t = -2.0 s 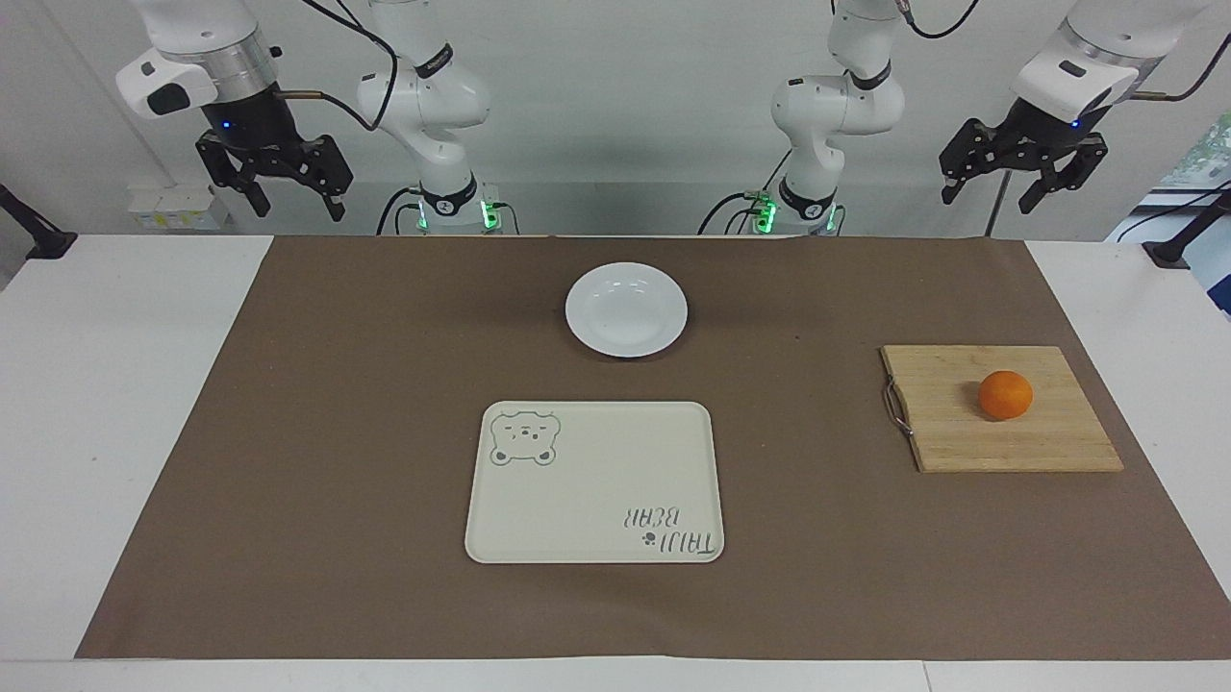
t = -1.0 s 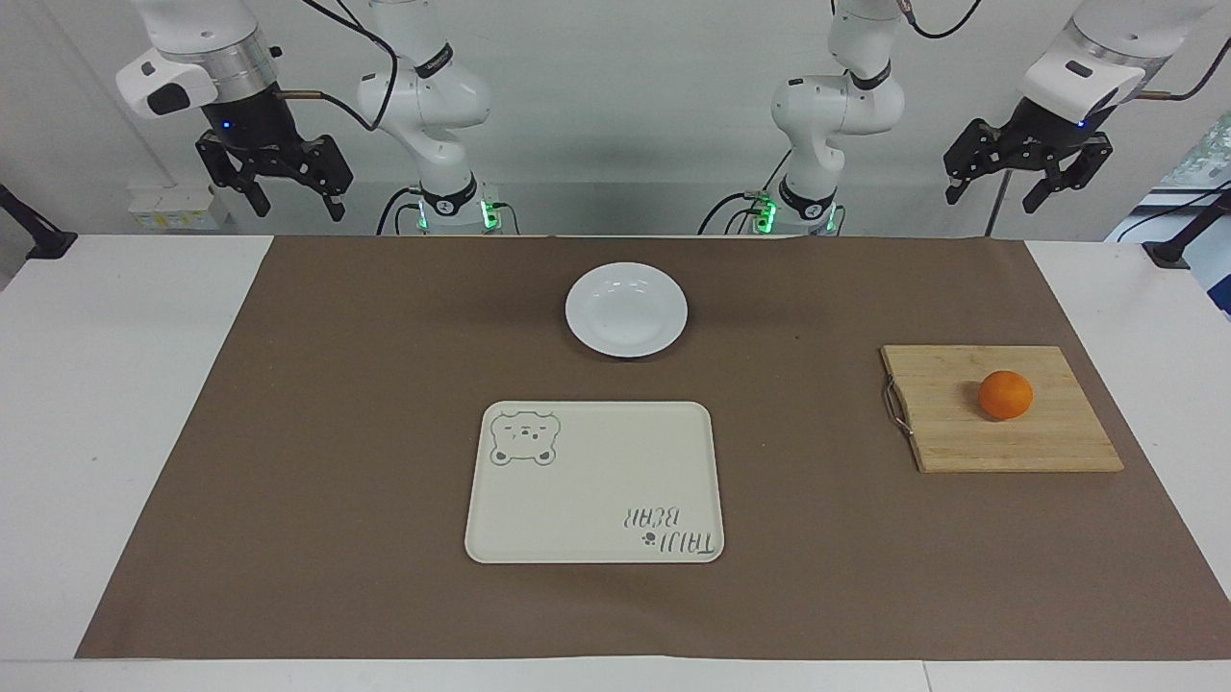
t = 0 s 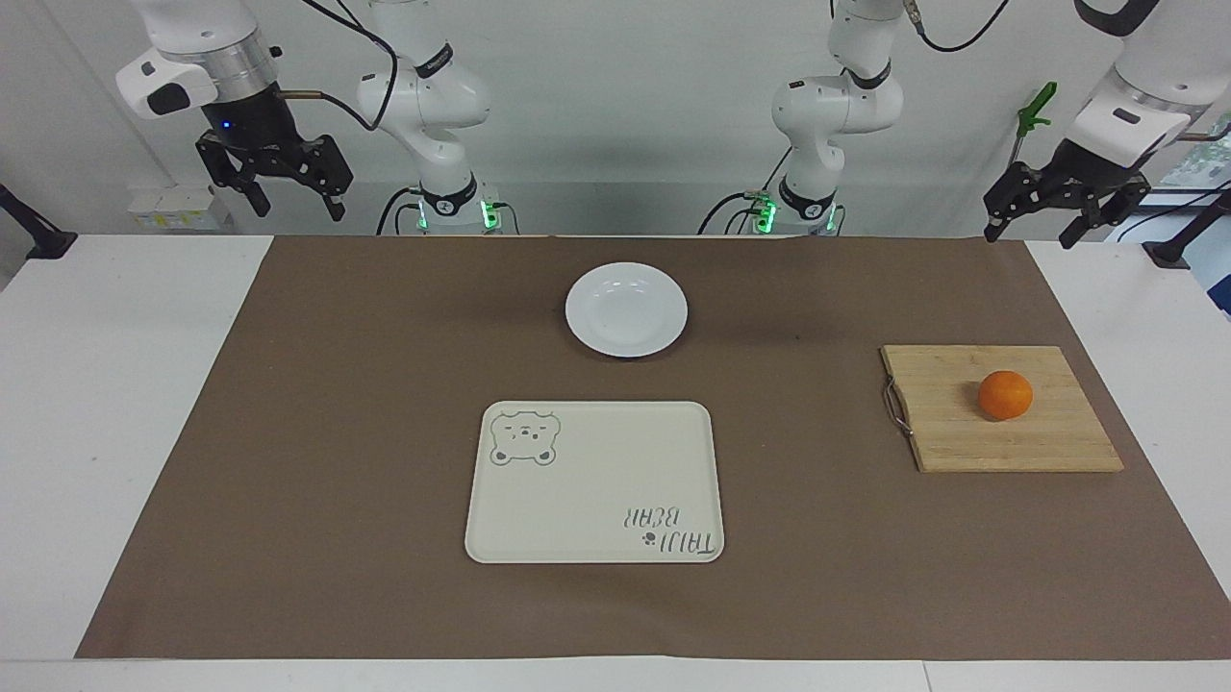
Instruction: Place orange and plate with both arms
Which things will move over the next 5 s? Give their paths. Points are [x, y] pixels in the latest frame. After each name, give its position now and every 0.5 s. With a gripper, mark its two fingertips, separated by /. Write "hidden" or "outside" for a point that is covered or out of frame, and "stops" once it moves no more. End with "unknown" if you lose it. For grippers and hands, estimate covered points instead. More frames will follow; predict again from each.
orange: [1004, 396] [1004, 396] [1004, 396] [1004, 396] [1004, 396] [1007, 395] [1011, 386] [983, 341] [903, 328] [836, 320] [737, 292]
robot's left gripper: [993, 236]/[1063, 241] [1014, 305]/[1079, 311] [1003, 367]/[1064, 375] [993, 395]/[1051, 402] [978, 391]/[1033, 399] [983, 395]/[1027, 401] [989, 388]/[1036, 395] [961, 339]/[1011, 351] [876, 324]/[925, 334] [818, 320]/[865, 327] [717, 290]/[762, 299]

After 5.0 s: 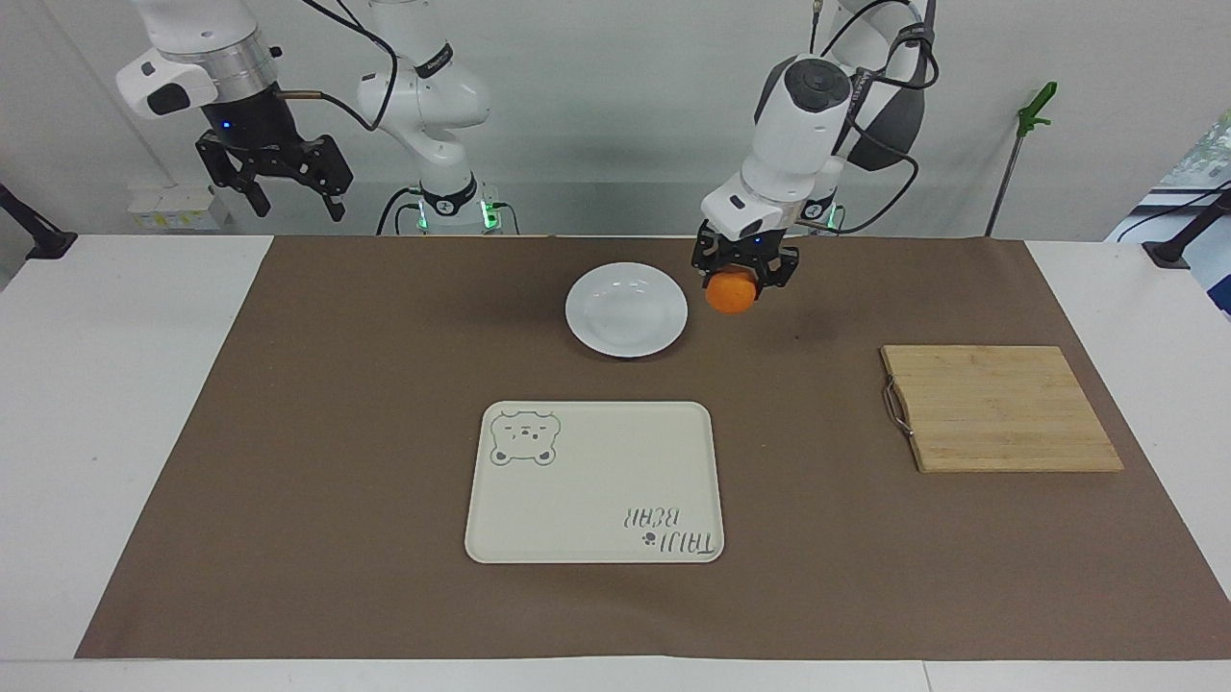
orange: [731, 290] [645, 294] [633, 296] stops
robot's left gripper: [711, 288]/[756, 298] [621, 291]/[661, 301] [609, 293]/[646, 304] [607, 296]/[643, 307] [607, 299]/[643, 309] [611, 307]/[656, 318] [645, 335]/[698, 344] [772, 333]/[835, 343] [911, 276]/[983, 288] [967, 233]/[1044, 244] [966, 231]/[1043, 242]
robot's right gripper: [267, 211]/[336, 215] [267, 211]/[336, 215] [267, 211]/[336, 215] [267, 211]/[336, 215] [267, 211]/[336, 215] [287, 216]/[356, 215] [369, 262]/[426, 248] [427, 289]/[472, 263] [479, 308]/[513, 281] [526, 316]/[555, 290] [559, 326]/[586, 304]

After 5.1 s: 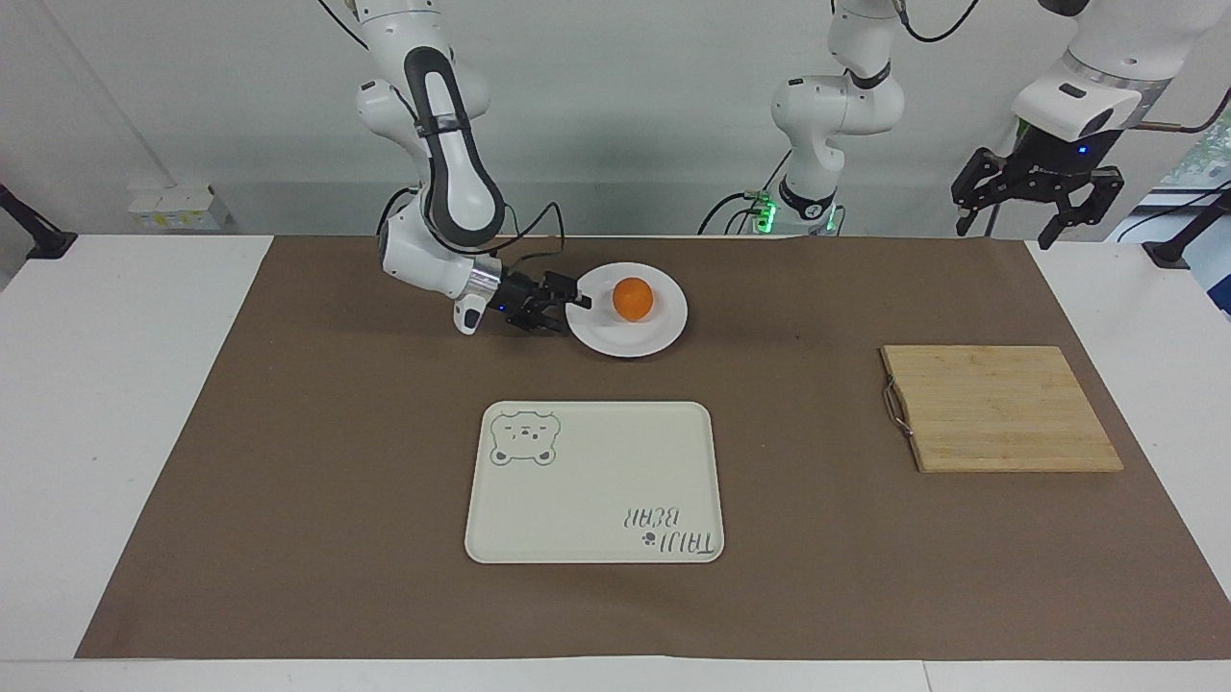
orange: [633, 298] [633, 298] [633, 298] [653, 301] [668, 312] [662, 311] [632, 312] [620, 337] [612, 364] [601, 397] [606, 427]
white plate: [627, 309] [627, 309] [627, 309] [635, 309] [639, 314] [638, 325] [628, 344] [612, 371] [594, 400] [582, 435] [587, 465]
robot's right gripper: [562, 327]/[589, 305] [565, 320]/[592, 301] [577, 314]/[600, 298] [590, 312]/[593, 310] [593, 315]/[595, 314] [594, 326]/[595, 324] [574, 344]/[575, 342] [546, 376]/[547, 374] [537, 395]/[538, 394] [524, 426]/[525, 425] [527, 455]/[527, 454]

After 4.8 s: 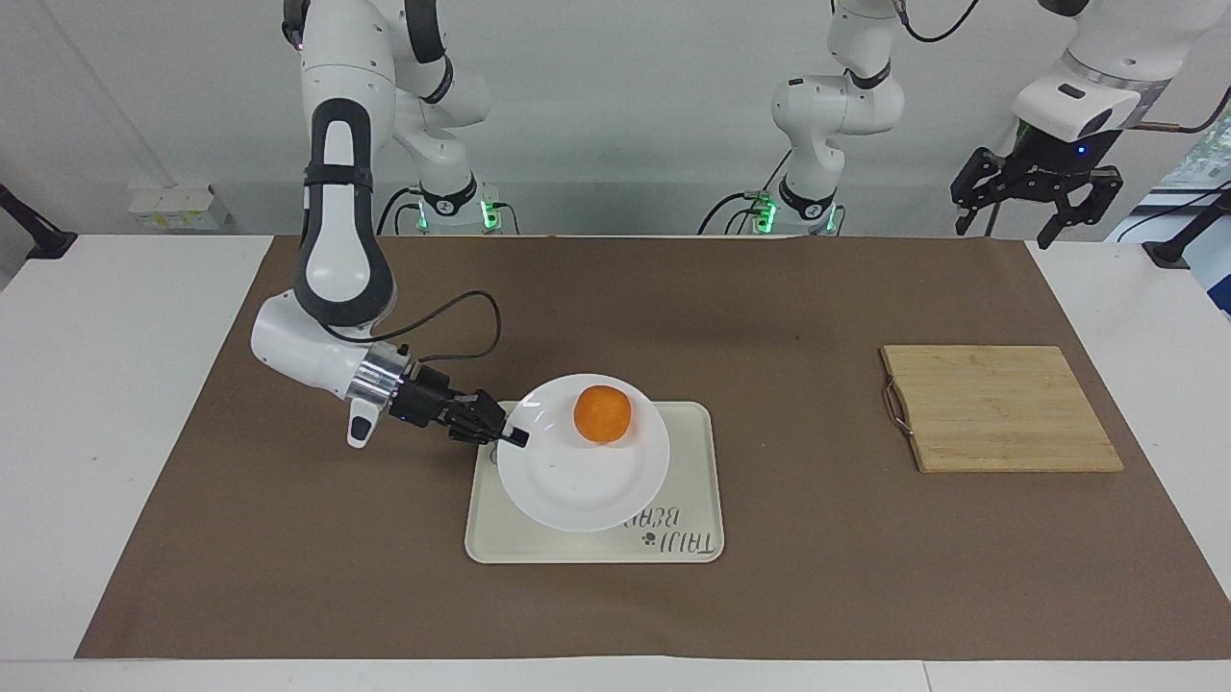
orange: [602, 413] [612, 448] [626, 459] [635, 451] [632, 440] [627, 434] [624, 433] [618, 433] [607, 429] [615, 432] [619, 434]
white plate: [583, 452] [592, 487] [606, 497] [616, 486] [611, 474] [606, 465] stops
robot's right gripper: [525, 443]/[526, 442] [532, 476]/[533, 475] [549, 484]/[551, 483] [562, 477]/[564, 476] [555, 465]/[557, 464] [552, 460]/[554, 459] [550, 459]/[551, 458] [544, 462]/[550, 458] [520, 472]/[548, 452] [484, 476]/[528, 456] [437, 441]/[492, 427]

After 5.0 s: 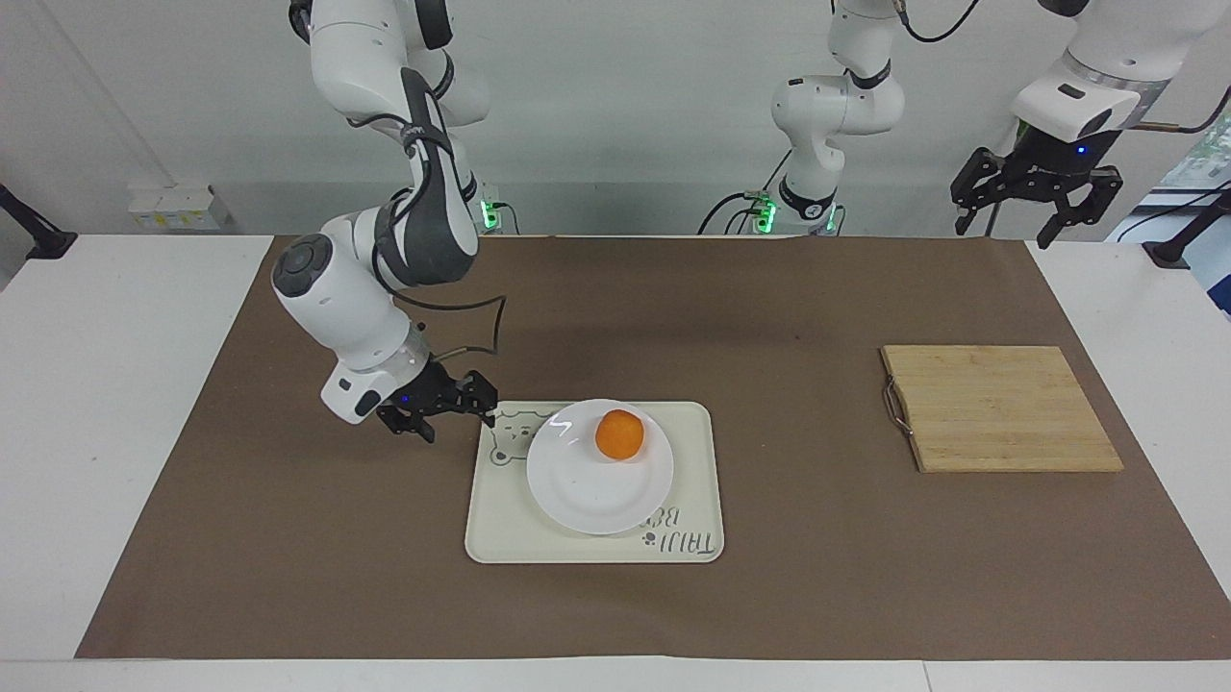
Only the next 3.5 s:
robot's right gripper: [434, 438]/[489, 424] [379, 384]/[440, 375] [308, 322]/[374, 319] [302, 258]/[366, 264] [301, 248]/[366, 256] [275, 194]/[341, 204] stops

